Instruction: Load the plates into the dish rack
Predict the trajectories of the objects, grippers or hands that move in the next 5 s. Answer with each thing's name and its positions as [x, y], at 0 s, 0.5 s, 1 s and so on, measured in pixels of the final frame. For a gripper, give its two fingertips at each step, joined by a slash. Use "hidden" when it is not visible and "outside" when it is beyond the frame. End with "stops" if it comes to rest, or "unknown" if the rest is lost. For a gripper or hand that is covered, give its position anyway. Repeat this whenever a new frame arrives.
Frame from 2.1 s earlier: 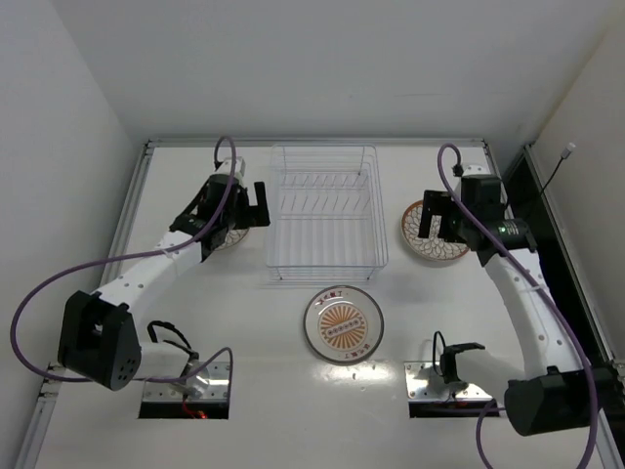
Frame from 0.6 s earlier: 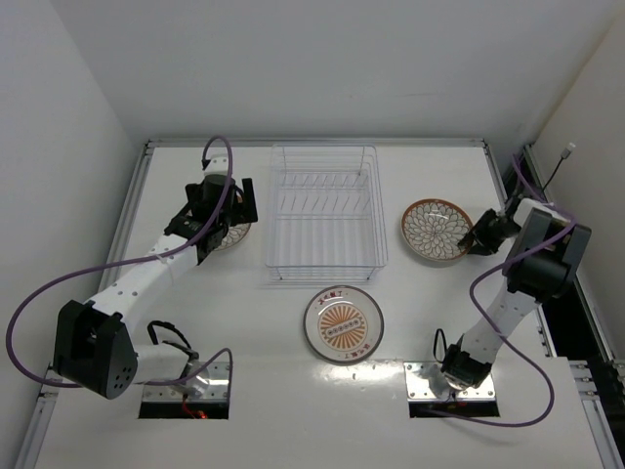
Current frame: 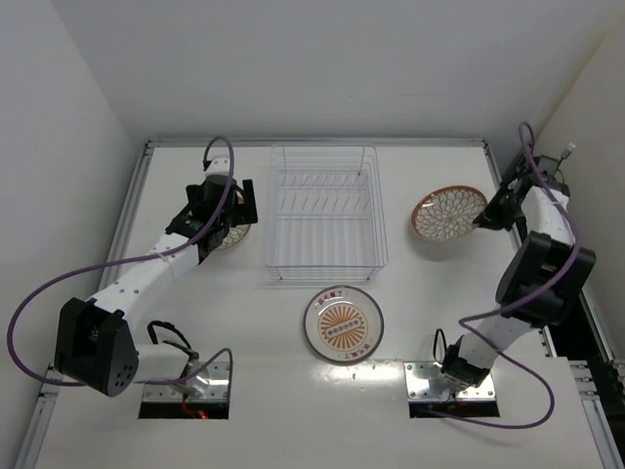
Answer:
floral plate with brown rim: [449, 213] [434, 168] [394, 158] [379, 164] [373, 171] [367, 173] [364, 175] hidden [360, 180] stops
robot's right gripper: [475, 221]/[476, 221] [468, 158]/[468, 158] [419, 158]/[419, 158] [402, 151]/[402, 151] [392, 156]/[393, 156] [382, 159]/[382, 159] [369, 166]/[371, 166] [358, 182]/[365, 181] [353, 171]/[382, 169] [392, 212]/[431, 215] [371, 318]/[393, 333]

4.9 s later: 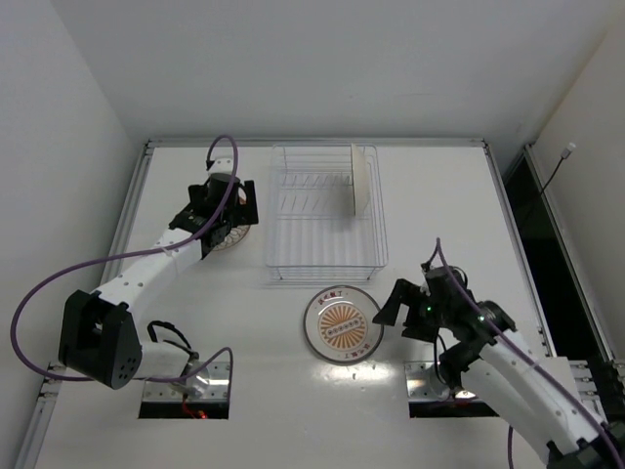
orange sunburst plate: [343, 324] [343, 324] [343, 324] [337, 321] [339, 316] [340, 315] [340, 315] [338, 312] [357, 307] [365, 234] [362, 155]
robot's left gripper: [215, 212]/[250, 209] [214, 212]/[249, 209] [213, 212]/[248, 209] [212, 212]/[247, 209] [211, 212]/[246, 209] [211, 212]/[246, 209] [210, 213]/[245, 209] [208, 212]/[243, 209] [204, 213]/[239, 209] stops
robot's right gripper: [374, 320]/[399, 332] [367, 328]/[390, 346] [363, 326]/[385, 341] [372, 328]/[373, 328] [373, 322]/[373, 322] [373, 318]/[381, 323] [366, 315]/[376, 323] [367, 317]/[368, 318] [388, 309]/[388, 309] [400, 233]/[400, 233] [389, 153]/[390, 153]

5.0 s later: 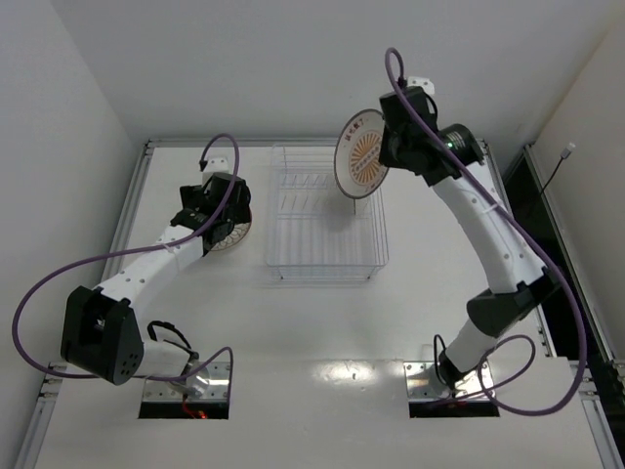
orange sunburst plate: [362, 153] [357, 155] [349, 156] hidden [340, 166] [339, 169] [339, 178] stops
robot's right gripper: [389, 153]/[390, 153] [368, 151]/[369, 151] [360, 146]/[360, 146] [342, 162]/[342, 162] [347, 156]/[347, 156] [342, 165]/[342, 165] [340, 182]/[342, 182] [335, 175]/[350, 173] [323, 155]/[323, 155] [335, 157]/[335, 157] [324, 154]/[326, 154]

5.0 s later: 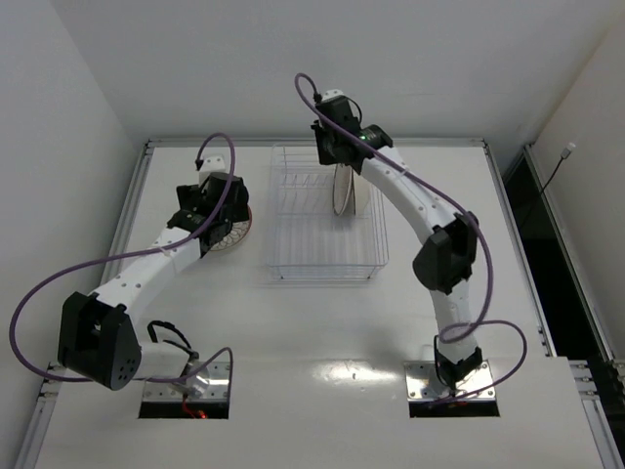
floral plate with brown rim: [217, 221] [217, 221] [217, 221] [217, 221] [203, 227] [197, 235] [216, 201] [256, 137] [315, 151] [326, 159] [325, 172]
robot's left gripper: [199, 212]/[234, 207] [210, 227]/[243, 225] [220, 234]/[251, 237] [228, 239]/[251, 242] [228, 233]/[229, 233] [224, 228]/[225, 228] [210, 182]/[211, 182] [259, 124]/[259, 124] [319, 131]/[319, 131] [326, 143]/[326, 143] [327, 157]/[327, 157]
robot's right gripper: [324, 154]/[326, 154] [334, 191]/[336, 190] [332, 203]/[334, 202] [330, 200]/[332, 200] [330, 202]/[332, 201] [332, 204]/[334, 203] [340, 205]/[342, 204] [354, 213]/[356, 212] [377, 211]/[379, 211] [386, 215]/[389, 214] [385, 219]/[388, 218]

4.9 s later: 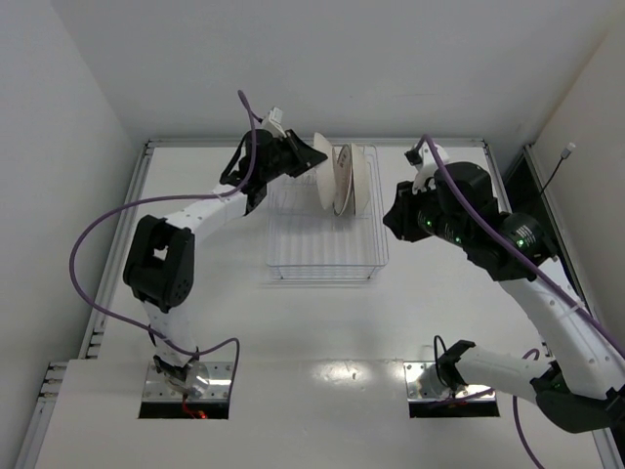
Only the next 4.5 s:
robot's left gripper: [327, 155]/[327, 155] [329, 159]/[329, 159] [336, 156]/[336, 156] [333, 160]/[333, 160] [324, 168]/[324, 168] [329, 165]/[337, 160] [330, 165]/[349, 156] [322, 185]/[344, 179] [297, 185]/[324, 181] [274, 199]/[306, 201]
robot's right gripper: [385, 218]/[388, 217] [383, 219]/[387, 218] [381, 221]/[385, 220] [381, 221]/[385, 219] [382, 222]/[386, 221] [378, 224]/[388, 221] [374, 226]/[392, 220] [370, 225]/[399, 216] [378, 219]/[416, 210] [395, 241]/[431, 236]

